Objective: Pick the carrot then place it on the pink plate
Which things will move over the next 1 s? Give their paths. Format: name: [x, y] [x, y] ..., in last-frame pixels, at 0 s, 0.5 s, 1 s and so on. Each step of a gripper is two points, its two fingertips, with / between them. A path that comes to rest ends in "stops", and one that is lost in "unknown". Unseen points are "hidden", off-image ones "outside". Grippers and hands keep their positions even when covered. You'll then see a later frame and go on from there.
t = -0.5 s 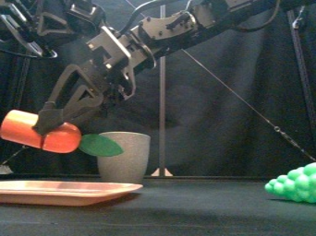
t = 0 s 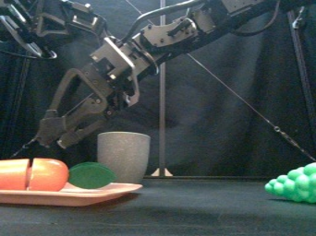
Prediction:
right gripper: [40, 143]/[60, 145] [120, 56]/[124, 73] [195, 17]/[188, 40]

